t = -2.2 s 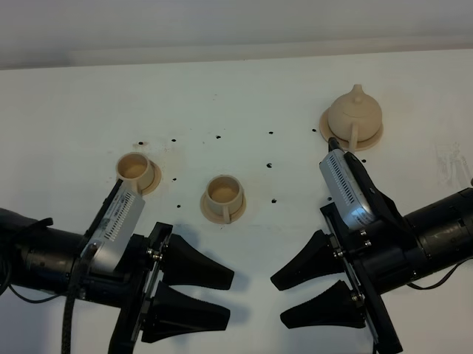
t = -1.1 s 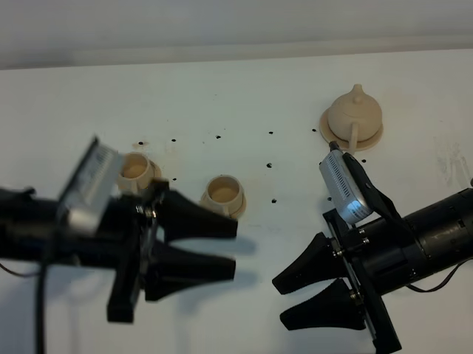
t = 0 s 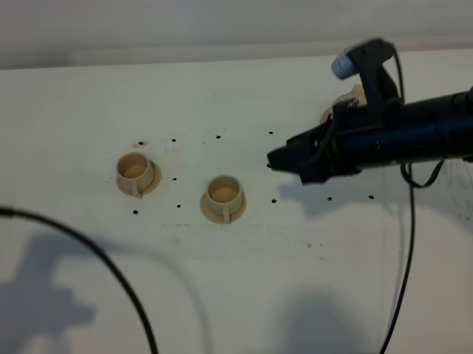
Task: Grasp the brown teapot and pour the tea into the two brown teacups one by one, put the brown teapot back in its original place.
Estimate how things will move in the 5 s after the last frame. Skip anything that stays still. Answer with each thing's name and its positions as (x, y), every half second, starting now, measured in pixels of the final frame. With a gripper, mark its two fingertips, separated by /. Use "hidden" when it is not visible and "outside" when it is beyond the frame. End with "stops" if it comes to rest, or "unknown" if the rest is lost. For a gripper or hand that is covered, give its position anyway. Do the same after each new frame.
right gripper: (275, 158)/(270, 160) (285, 130)/(279, 132) (288, 124)/(282, 125) (297, 102)/(289, 101) (313, 104)/(301, 105) (328, 105)/(312, 109) (347, 111)/(321, 114) (359, 124)/(329, 123) (353, 122)/(325, 119) (345, 116)/(318, 113) (353, 121)/(325, 117)

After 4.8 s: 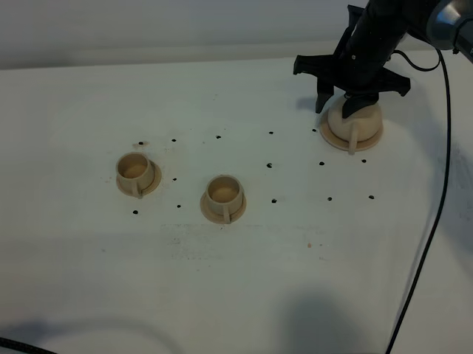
brown teapot: (355, 118) (355, 118) (355, 118) (355, 118) (355, 118) (355, 118) (356, 117) (355, 110) (333, 98) (259, 100) (191, 134)
right gripper: (344, 116)/(318, 112) (365, 129)/(336, 125) (368, 138)/(340, 133) (364, 141)/(336, 136) (367, 142)/(339, 138) (365, 142)/(345, 141) (366, 140)/(352, 139) (367, 132)/(356, 132) (351, 117)/(341, 118) (285, 119)/(278, 123) (219, 145)/(214, 151)

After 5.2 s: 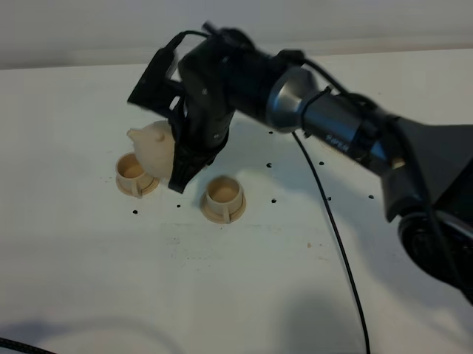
brown teapot: (159, 150) (167, 148) (170, 159) (170, 157) (169, 150) (168, 145) (168, 142) (168, 139) (167, 138) stops
right gripper: (188, 158)/(183, 164) (198, 151)/(195, 158) (201, 155)/(199, 163) (202, 152)/(201, 160) (200, 144)/(201, 152) (198, 136)/(200, 144) (197, 131)/(199, 138) (195, 125)/(199, 133) (194, 122)/(198, 129) (192, 119)/(197, 126) (189, 115)/(195, 121)

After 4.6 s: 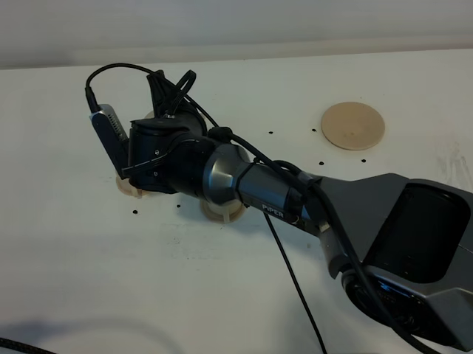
brown teapot: (165, 136) (164, 135) (163, 134) (163, 131) (163, 130) (164, 130) (165, 133) (167, 136) (170, 139) (157, 174) (148, 200)
right gripper: (191, 118)/(197, 125) (189, 114)/(194, 120) (187, 110)/(193, 116) (185, 106)/(191, 112) (184, 104)/(191, 110) (184, 104)/(191, 109) (188, 110)/(194, 115) (194, 118)/(198, 125) (196, 137)/(197, 145) (190, 171)/(187, 178) (184, 204)/(179, 212)

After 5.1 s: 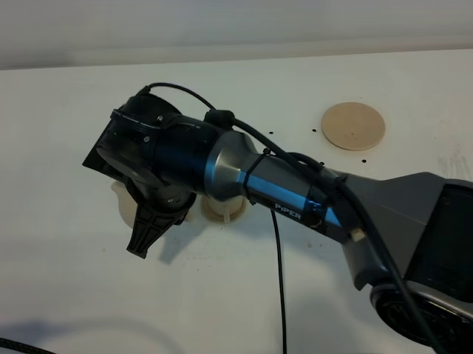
brown teapot: (146, 205) (148, 208) (186, 195) (230, 183) (259, 176) (264, 171) (266, 176) (264, 172) (259, 166) (256, 160) (255, 156)
right gripper: (183, 209)/(178, 217) (184, 214)/(180, 221) (220, 204)/(216, 212) (263, 190)/(260, 198) (293, 176)/(291, 184) (298, 167)/(298, 176) (299, 169)/(300, 177) (296, 160)/(298, 169) (289, 151)/(293, 159) (284, 142)/(289, 149) (282, 135)/(287, 142)

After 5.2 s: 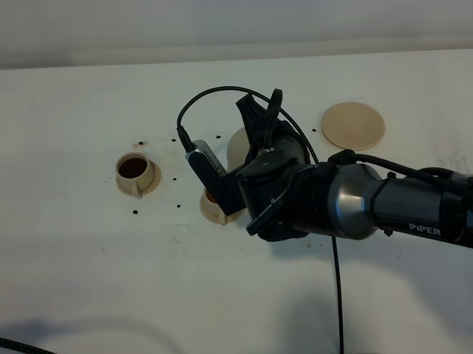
brown teapot: (255, 154) (256, 155) (254, 152) (251, 149) (247, 147) (244, 145) (242, 145) (242, 145) (248, 151) (254, 157) (260, 162)
right gripper: (281, 133)/(286, 139) (279, 130)/(284, 136) (276, 126)/(282, 131) (270, 121)/(277, 126) (264, 117)/(271, 122) (259, 114)/(266, 119) (256, 113)/(263, 117) (257, 114)/(264, 118) (268, 123)/(274, 128) (280, 135)/(284, 142) (290, 148)/(293, 155)

